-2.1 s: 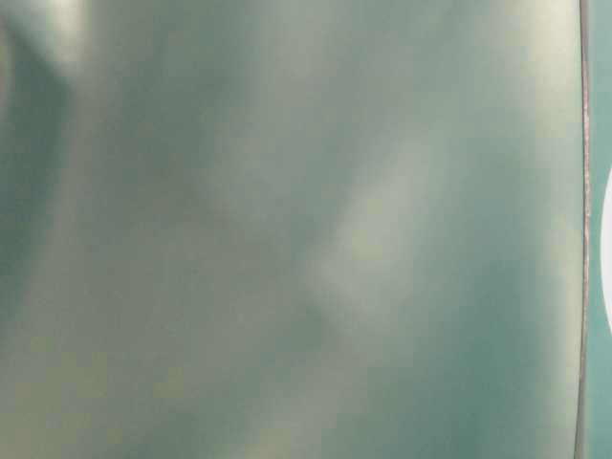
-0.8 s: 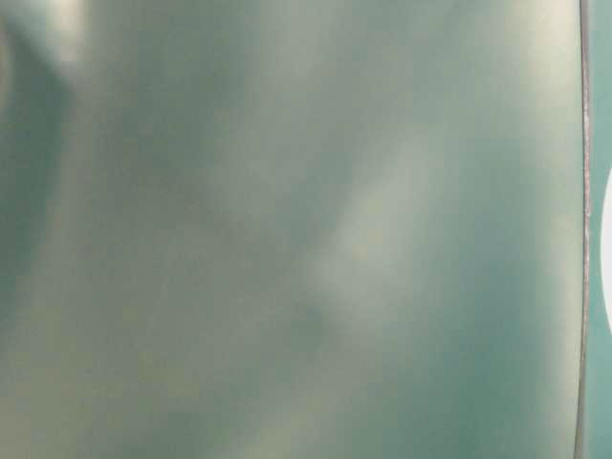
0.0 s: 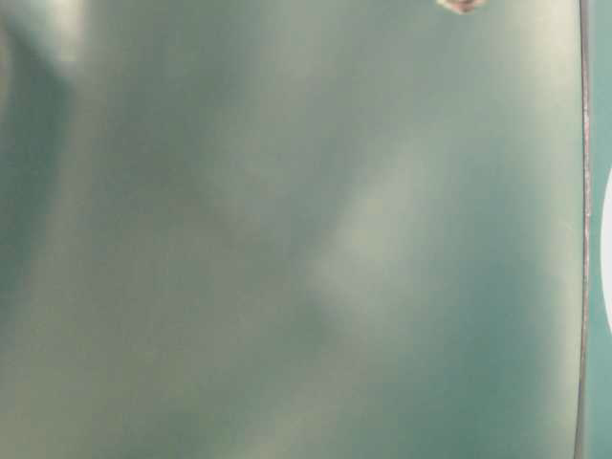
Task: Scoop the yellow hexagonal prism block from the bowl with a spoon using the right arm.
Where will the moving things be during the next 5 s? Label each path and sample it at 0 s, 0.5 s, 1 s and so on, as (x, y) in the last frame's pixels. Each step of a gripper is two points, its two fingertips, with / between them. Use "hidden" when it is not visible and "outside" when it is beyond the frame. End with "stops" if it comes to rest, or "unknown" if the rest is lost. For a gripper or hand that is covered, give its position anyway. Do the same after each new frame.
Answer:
robot's right gripper: outside/(453, 13) outside outside outside outside outside outside outside outside stops

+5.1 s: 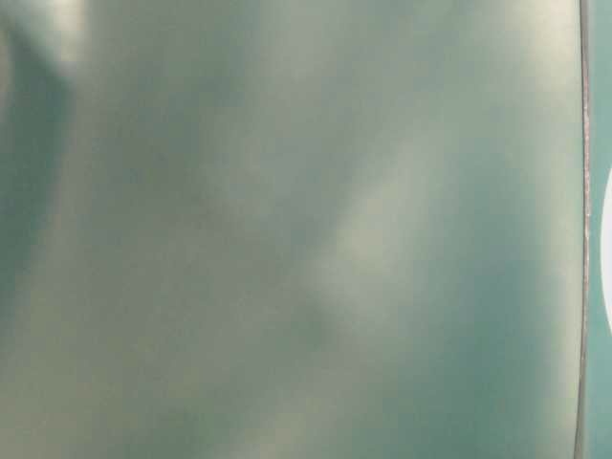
red plastic spoon: hidden hidden hidden (562, 63) (539, 88) (541, 106) (567, 110) (593, 115) hidden hidden hidden
robot's right gripper: outside outside outside outside (453, 16)/(463, 41) (496, 69)/(503, 80) (510, 97)/(519, 97) (553, 99)/(554, 89) (557, 112)/(555, 101) (582, 105)/(575, 95) outside/(605, 112)

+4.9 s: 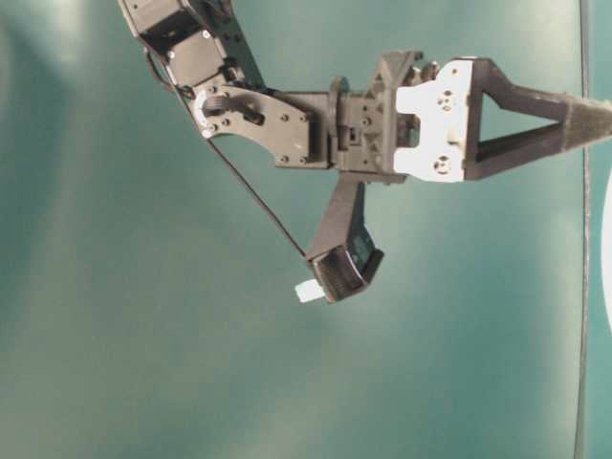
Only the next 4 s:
red plastic spoon: hidden (590, 124) (596, 146) (594, 181) (595, 197) (602, 176) (593, 161) (571, 209) (523, 210)
yellow hexagonal prism block: hidden hidden hidden hidden hidden hidden hidden (583, 284) (530, 286)
white bowl: (607, 251) (607, 251) (607, 251) (605, 242) (604, 235) (607, 250) stops
robot's right gripper: (605, 120)/(596, 110) outside outside outside outside outside/(610, 218) (588, 200)/(584, 184) (539, 187)/(543, 173) (491, 189)/(502, 174)

